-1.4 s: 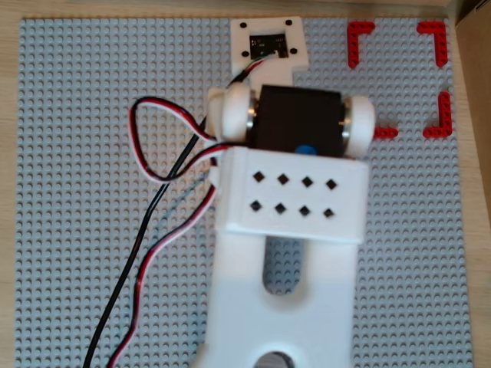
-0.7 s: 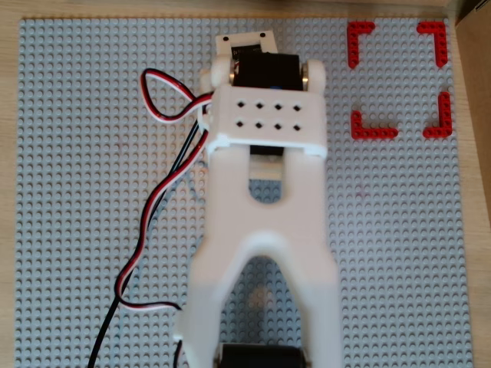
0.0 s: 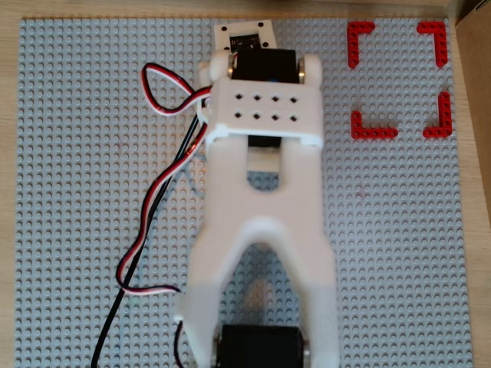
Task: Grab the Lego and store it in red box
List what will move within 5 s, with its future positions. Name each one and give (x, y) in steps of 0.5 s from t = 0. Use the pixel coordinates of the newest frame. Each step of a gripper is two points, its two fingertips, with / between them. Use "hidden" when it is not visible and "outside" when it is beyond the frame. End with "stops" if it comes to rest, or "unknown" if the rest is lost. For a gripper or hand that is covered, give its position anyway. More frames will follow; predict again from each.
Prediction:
black hexagonal Lego piece: hidden hidden hidden hidden hidden hidden (362, 78) (385, 76) (408, 73) stops
white robot gripper: (265, 144)/(295, 140) (273, 129)/(303, 126) (281, 113)/(311, 112) (349, 105)/(379, 112) (398, 96)/(427, 108) (368, 84)/(396, 95) (348, 74)/(377, 84) (371, 71)/(400, 82) (394, 67)/(423, 79) (339, 154)/(365, 164) (265, 263)/(287, 270)

